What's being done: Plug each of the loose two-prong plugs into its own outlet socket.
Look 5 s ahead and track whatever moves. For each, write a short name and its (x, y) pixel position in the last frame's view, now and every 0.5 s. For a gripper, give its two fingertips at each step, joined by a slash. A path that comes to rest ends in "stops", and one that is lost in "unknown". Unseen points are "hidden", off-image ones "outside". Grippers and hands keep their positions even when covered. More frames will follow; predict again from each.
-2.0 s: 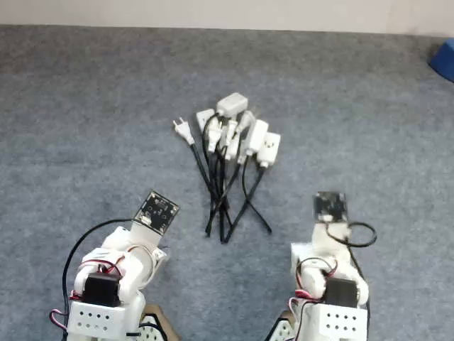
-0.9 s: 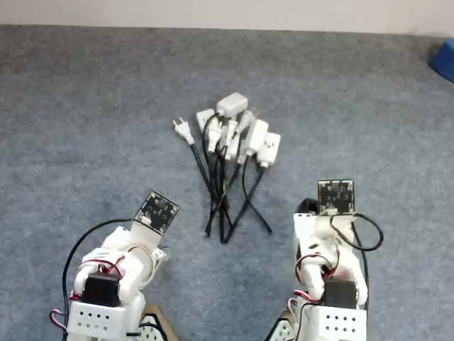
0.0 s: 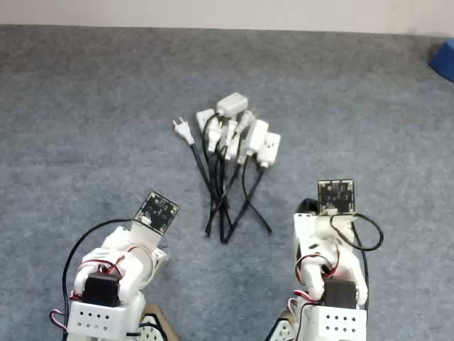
left gripper: (152, 240)/(157, 243) (152, 240)/(157, 243) (152, 240)/(157, 243) (152, 240)/(157, 243) (152, 240)/(157, 243) (152, 240)/(157, 243) (152, 240)/(157, 243) (152, 240)/(157, 243) (152, 240)/(157, 243) (147, 236)/(153, 239) (122, 215)/(128, 217)
right gripper: (307, 200)/(314, 200) (307, 200)/(314, 200) (307, 200)/(314, 200) (307, 200)/(314, 200) (307, 200)/(314, 200) (307, 200)/(314, 200) (307, 200)/(314, 200) (307, 199)/(313, 200) (304, 199)/(311, 200) (306, 199)/(313, 200) (316, 202)/(323, 203)

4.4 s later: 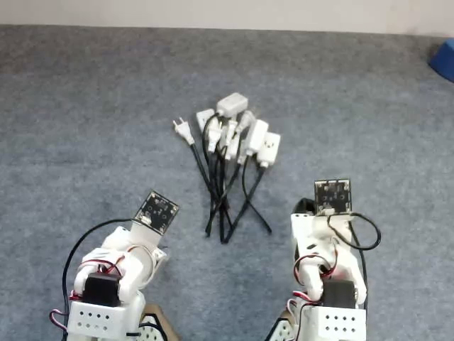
left gripper: (152, 240)/(157, 243) (127, 219)/(133, 222) (102, 199)/(108, 200) (114, 178)/(121, 180) (183, 159)/(190, 163) (195, 158)/(221, 169) (204, 158)/(246, 174) (203, 161)/(249, 172) (202, 162)/(248, 170) (202, 172)/(239, 186) (201, 178)/(238, 194)
right gripper: (304, 199)/(311, 200) (314, 201)/(321, 202) (324, 203)/(332, 205) (337, 205)/(344, 207) (353, 207)/(360, 209) (348, 216)/(354, 218) (343, 224)/(349, 225) (342, 226)/(348, 227) (341, 227)/(348, 228) (334, 227)/(340, 228) (333, 228)/(339, 229)

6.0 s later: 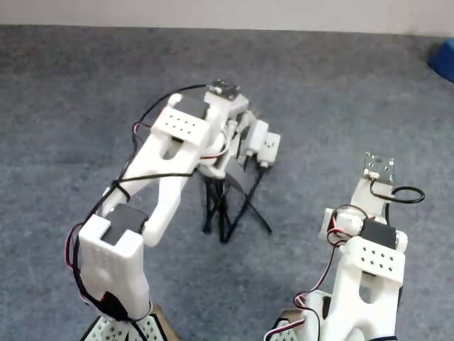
white socket with black cord: (223, 135) (223, 135) (223, 135) (225, 133) (232, 129) (225, 117) (215, 105) (188, 104) (143, 118) (123, 117) (119, 117)
white socket with black cord: (255, 179) (255, 179) (255, 179) (257, 178) (258, 177) (244, 170) (220, 159) (193, 163) (194, 177) stops
white socket with black cord: (255, 167) (255, 167) (255, 167) (257, 166) (258, 167) (245, 159) (223, 148) (174, 144) (99, 157) (25, 169) hidden
white socket with black cord: hidden hidden hidden (214, 151) (221, 151) hidden hidden (157, 121) (98, 131) hidden hidden
white plug with black cord: (200, 159) (200, 159) (200, 159) (203, 157) (214, 156) hidden hidden (155, 126) (96, 136) hidden hidden
white plug with black cord: (211, 166) (211, 166) (211, 166) (215, 165) (228, 165) (226, 152) (211, 135) (164, 128) (89, 139) (16, 143) hidden
white plug with black cord: (224, 169) (224, 169) (224, 169) (226, 168) (236, 168) (226, 158) (204, 144) (151, 136) (87, 146) hidden hidden
white plug with black cord: (237, 155) (237, 155) (237, 155) (239, 154) (246, 154) (242, 144) (227, 131) (182, 129) (111, 145) (33, 150) hidden
left gripper: (199, 178)/(247, 195) (195, 186)/(256, 202) (202, 188)/(260, 204) (213, 189)/(256, 204) (234, 192)/(250, 199) (218, 178)/(228, 183) (188, 156)/(197, 162) (133, 140)/(142, 145) (71, 142)/(79, 147) outside outside
right gripper: (340, 229)/(347, 230) (337, 228)/(343, 229) (336, 227)/(342, 229) (335, 228)/(341, 229) (335, 228)/(341, 229) (333, 227)/(339, 229) (331, 227)/(338, 228) (331, 227)/(337, 228) stops

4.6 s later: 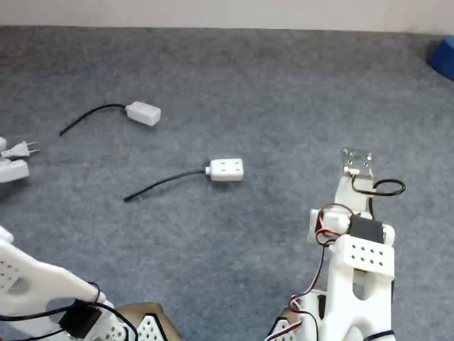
white plug with black cord: (17, 151) hidden hidden hidden (2, 153) (2, 153) (2, 153) (2, 153) (1, 153) (1, 152) hidden
left gripper: outside outside outside (39, 142)/(62, 151) (63, 127)/(82, 138) (69, 122)/(85, 134) (74, 123)/(88, 136) (74, 122)/(88, 135) (73, 119)/(87, 132) (73, 117)/(85, 130) (62, 120)/(76, 130)

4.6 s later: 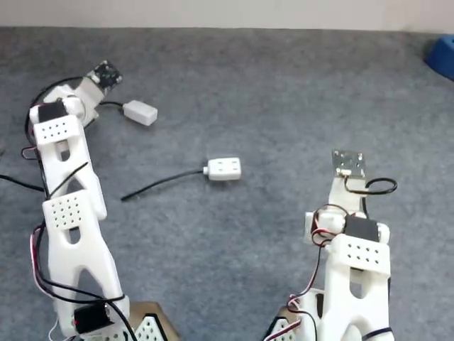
white socket with black cord: (116, 115) (115, 116) (114, 117) (113, 117) (113, 117) (113, 114) (108, 106) (72, 125) (16, 151) (16, 165) (18, 168)
left gripper: (72, 117)/(85, 129) (59, 121)/(74, 130) (47, 126)/(62, 131) (55, 119)/(72, 123) (67, 120)/(84, 124) (76, 121)/(88, 124) (79, 123)/(84, 125) (60, 135)/(65, 136) outside outside outside
right gripper: (323, 229)/(329, 229) (323, 229)/(329, 229) (323, 229)/(329, 229) (318, 229)/(325, 229) (317, 230)/(323, 231) stops

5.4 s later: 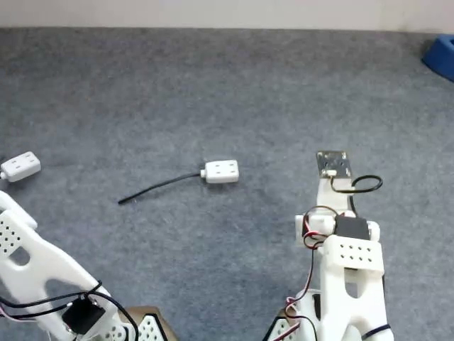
white socket with black cord: (18, 168) (15, 172) (10, 181) (12, 177) (11, 180) (11, 181) (12, 183) (13, 186) stops

